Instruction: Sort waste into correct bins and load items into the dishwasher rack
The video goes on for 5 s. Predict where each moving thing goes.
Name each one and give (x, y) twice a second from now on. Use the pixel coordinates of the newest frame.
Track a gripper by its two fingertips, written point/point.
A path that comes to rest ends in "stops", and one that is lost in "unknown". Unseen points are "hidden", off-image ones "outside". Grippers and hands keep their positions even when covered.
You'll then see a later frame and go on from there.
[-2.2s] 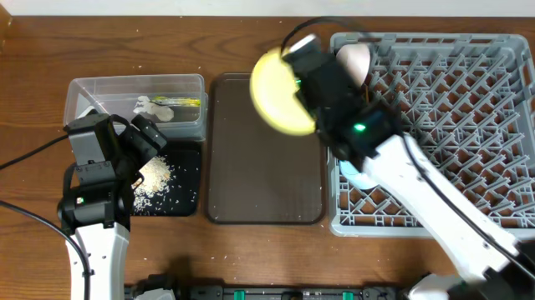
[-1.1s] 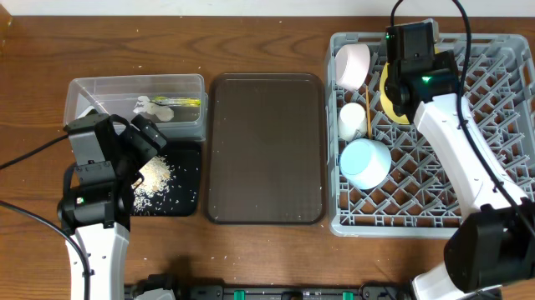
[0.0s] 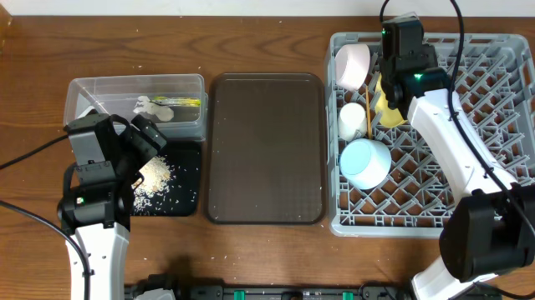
robot's right gripper: (406, 59)/(425, 55) (391, 50)/(413, 44) (337, 86)/(347, 84) (334, 94)/(339, 94) (328, 103)/(334, 102) (332, 100)/(337, 100) (331, 104)/(336, 103) stops

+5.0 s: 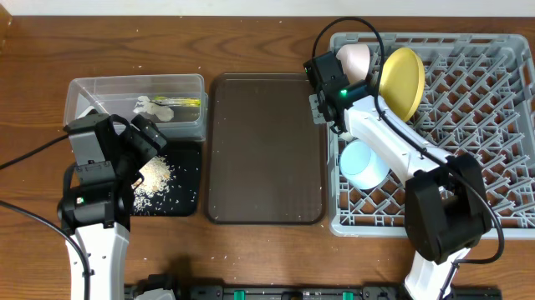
robot's right gripper: (332, 105)/(333, 104) (331, 106)/(332, 106) (325, 108)/(335, 106) (311, 64)/(356, 59) (311, 67)/(356, 62) (312, 69)/(357, 64) (319, 71)/(367, 67) (384, 99)/(434, 103) (403, 149)/(448, 153) (412, 159)/(452, 166) (408, 163)/(450, 170)

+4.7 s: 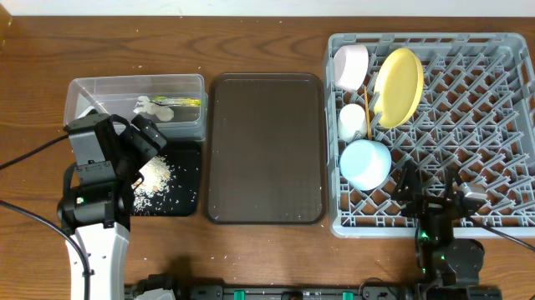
robot's left gripper: (121, 153)/(149, 123) (121, 153)/(149, 123) (121, 153)/(149, 123) (121, 153)/(149, 123) (121, 153)/(149, 123) (121, 153)/(149, 123) (121, 153)/(149, 124) (132, 188)/(161, 161) (139, 180)/(168, 163) (142, 171)/(171, 159) (151, 174)/(189, 167)
robot's right gripper: (410, 161)/(449, 169) (403, 168)/(447, 173) stops

